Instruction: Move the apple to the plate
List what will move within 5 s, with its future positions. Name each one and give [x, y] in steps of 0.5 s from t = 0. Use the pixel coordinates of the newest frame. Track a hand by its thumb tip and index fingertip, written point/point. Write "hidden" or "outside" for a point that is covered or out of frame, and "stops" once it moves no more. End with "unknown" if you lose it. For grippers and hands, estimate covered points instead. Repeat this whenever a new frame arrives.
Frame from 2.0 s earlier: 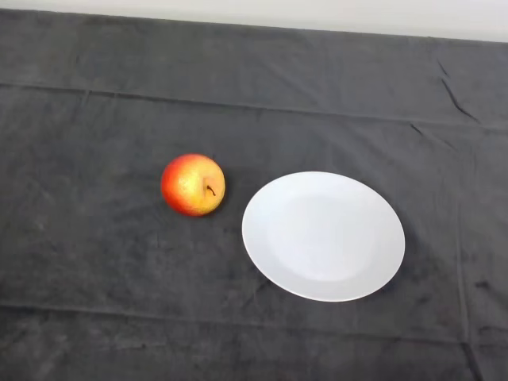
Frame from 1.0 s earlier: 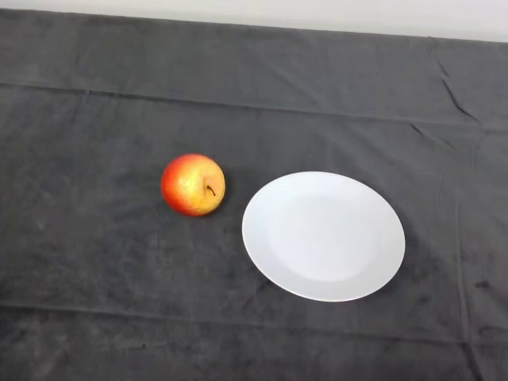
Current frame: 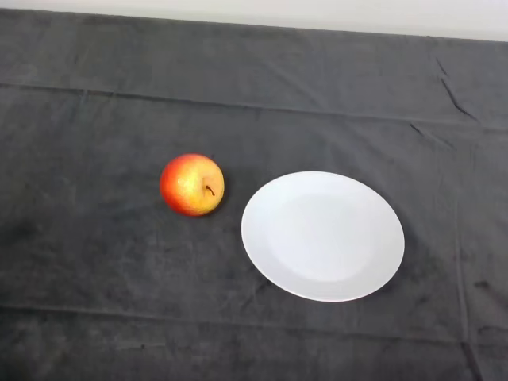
red and yellow apple: [192, 185] [192, 185] [192, 185] [192, 185] [192, 185] [192, 185] [192, 185] [192, 185] [194, 187] [203, 154] [246, 146]
black robot hand: outside [33, 213]/[0, 86] [90, 203]/[0, 68] [145, 219]/[32, 70] [186, 225]/[93, 71] [214, 233]/[143, 82] [236, 232]/[170, 84] [235, 238]/[176, 92] [225, 205]/[218, 151] [234, 177]/[229, 121] [276, 174]/[278, 115]

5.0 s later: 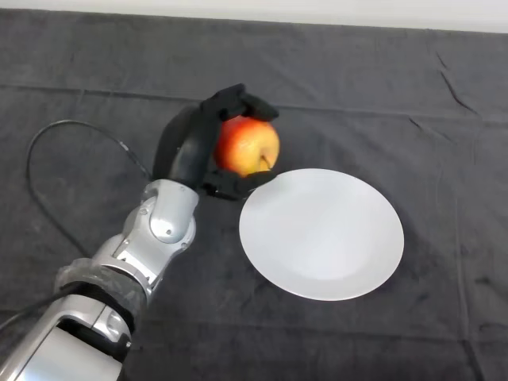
red and yellow apple: [246, 146] [284, 163] [310, 214] [316, 225] [298, 220] [302, 219] [303, 215] [302, 222] stops
black robot hand: [276, 174]/[278, 115] [309, 195]/[323, 134] [330, 251]/[353, 193] [337, 263]/[363, 208] [323, 287]/[347, 133] [301, 261]/[305, 97] [261, 208]/[224, 34] [179, 156]/[86, 0] [110, 171]/[0, 20] [38, 185]/[0, 48] outside

